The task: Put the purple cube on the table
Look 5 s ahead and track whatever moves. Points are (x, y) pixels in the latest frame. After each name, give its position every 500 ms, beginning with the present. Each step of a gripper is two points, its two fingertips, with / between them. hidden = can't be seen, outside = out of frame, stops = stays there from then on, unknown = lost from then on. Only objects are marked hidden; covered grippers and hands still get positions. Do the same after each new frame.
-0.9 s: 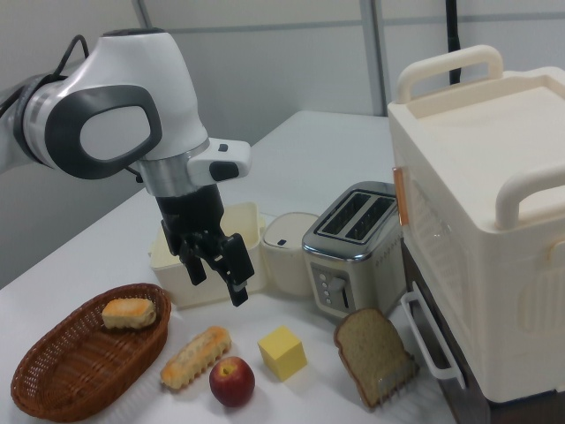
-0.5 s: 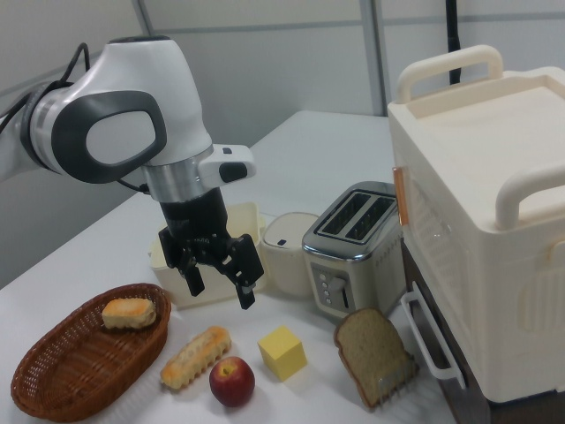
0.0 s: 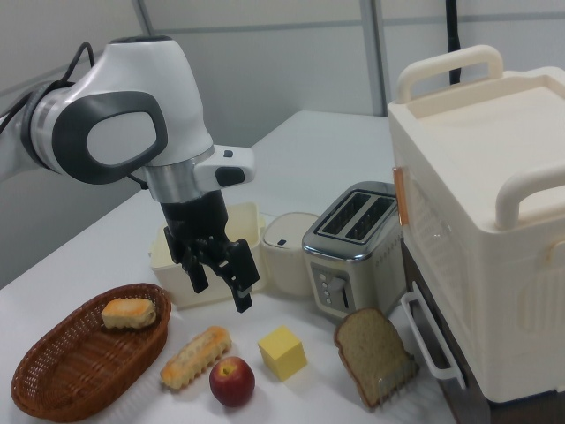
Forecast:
gripper: (245, 309)/(205, 291) (265, 322)/(231, 295) (279, 349)/(256, 307) outside/(325, 372) outside outside outside outside outside outside outside

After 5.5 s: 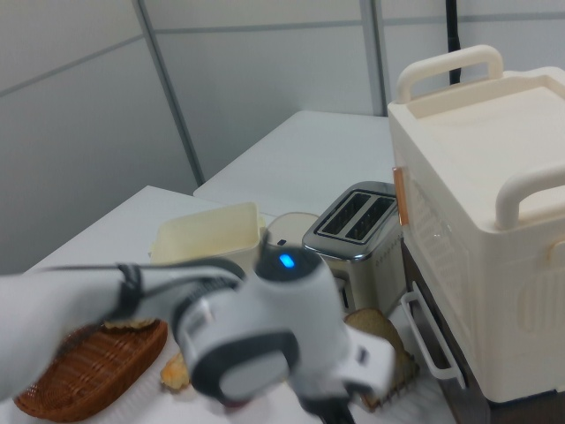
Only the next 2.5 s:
purple cube: hidden hidden (282, 398) (291, 402) (298, 405) (298, 405)
gripper: outside (294, 394)/(280, 370) (298, 407)/(280, 377) (309, 403)/(284, 369) (286, 352)/(254, 328) (230, 296)/(199, 274)

